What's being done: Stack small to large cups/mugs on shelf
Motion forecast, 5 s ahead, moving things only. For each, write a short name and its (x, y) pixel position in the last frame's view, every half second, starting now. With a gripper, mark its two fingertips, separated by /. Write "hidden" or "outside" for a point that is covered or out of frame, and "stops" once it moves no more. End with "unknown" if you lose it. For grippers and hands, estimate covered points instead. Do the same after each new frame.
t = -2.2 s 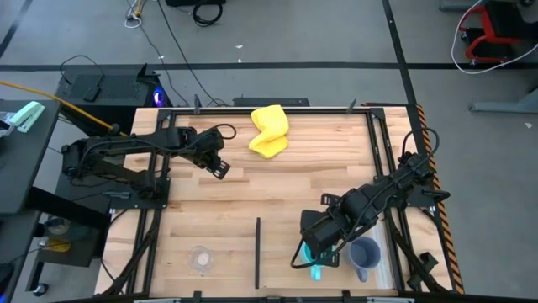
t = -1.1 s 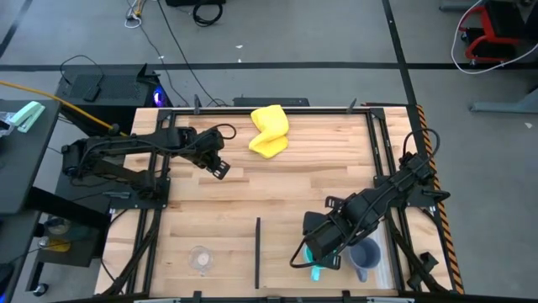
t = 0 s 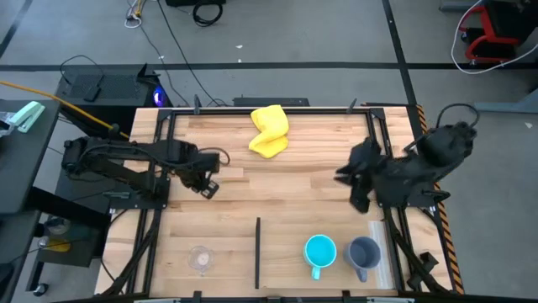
small clear cup with handle: (201, 259) (201, 259) (201, 259) (201, 259) (201, 259) (201, 259) hidden hidden hidden hidden (215, 247)
robot's left gripper: (200, 189)/(202, 190) (190, 209)/(191, 210) (183, 220)/(184, 221) (187, 221)/(188, 221) (188, 221)/(189, 221) (189, 241)/(190, 241) (191, 251)/(192, 252) (191, 249)/(195, 252) (190, 250)/(194, 252) (196, 247)/(197, 247) (203, 238)/(204, 238)
robot's right gripper: (334, 181)/(336, 175) (349, 142)/(352, 137) (348, 146)/(351, 143) (360, 139)/(362, 135) (369, 127)/(371, 123) (359, 148)/(361, 144) (357, 153)/(359, 150) (357, 154)/(359, 150) (357, 154)/(359, 150) (357, 154)/(359, 150) (357, 158)/(358, 154)

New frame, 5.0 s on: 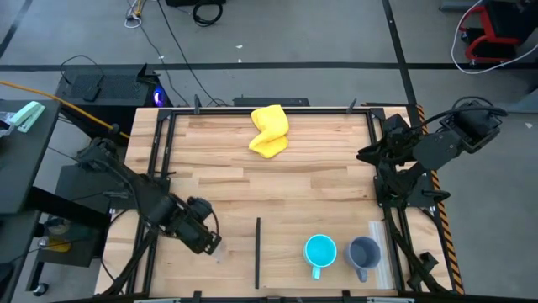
small clear cup with handle: (215, 247) (239, 247) (262, 247) (280, 248) (279, 254) stops
robot's left gripper: (203, 238)/(204, 238) (217, 215)/(217, 215) (248, 219)/(248, 219) (268, 231)/(268, 231) (266, 239)/(266, 239) (268, 242)/(268, 242) (271, 243)/(271, 244) (272, 243)/(273, 245) (274, 240)/(276, 242) (246, 221)/(247, 222) (247, 256)/(248, 257)
robot's right gripper: (357, 158)/(358, 154) (361, 159)/(363, 155) (362, 160)/(365, 156) (361, 162)/(363, 158) (361, 160)/(363, 156) (358, 161)/(360, 157) (358, 162)/(360, 157) (358, 162)/(360, 157) (358, 162)/(360, 157) (360, 172)/(362, 168) (364, 180)/(365, 175)

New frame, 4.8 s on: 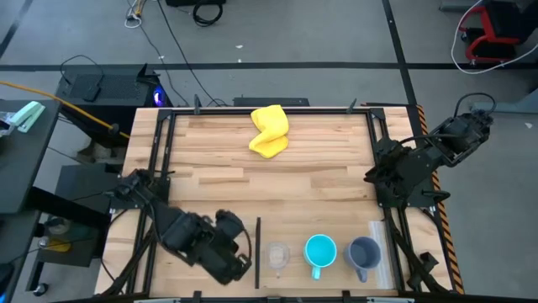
robot's left gripper: (235, 247)/(236, 248) (258, 256)/(258, 256) (267, 257)/(267, 257) (258, 249)/(259, 250) (238, 232)/(239, 234) (242, 244)/(242, 245) (249, 221)/(248, 223) (262, 141)/(261, 142) (293, 128)/(292, 129) (238, 123)/(237, 124) (149, 122)/(148, 124)
robot's right gripper: (364, 181)/(366, 177) (363, 179)/(365, 174) (364, 179)/(365, 174) (362, 189)/(363, 185) (430, 171)/(422, 168) (528, 203)/(510, 199) (479, 223)/(464, 219) (470, 164)/(458, 160) (442, 166)/(432, 162) (443, 169)/(433, 165) (439, 171)/(430, 168)

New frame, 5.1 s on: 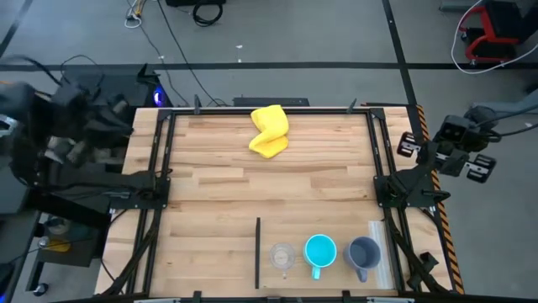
robot's left gripper: (143, 127)/(142, 129) (202, 169)/(201, 170) (173, 173)/(172, 174) (184, 174)/(183, 175) (186, 172)/(185, 173) (201, 178)/(200, 180) (208, 184)/(207, 185) stops
robot's right gripper: (437, 172)/(428, 169) (428, 179)/(419, 176) (416, 188)/(408, 185) (428, 184)/(420, 180) (423, 179)/(415, 175) (397, 195)/(391, 192) (361, 218)/(356, 215) stops

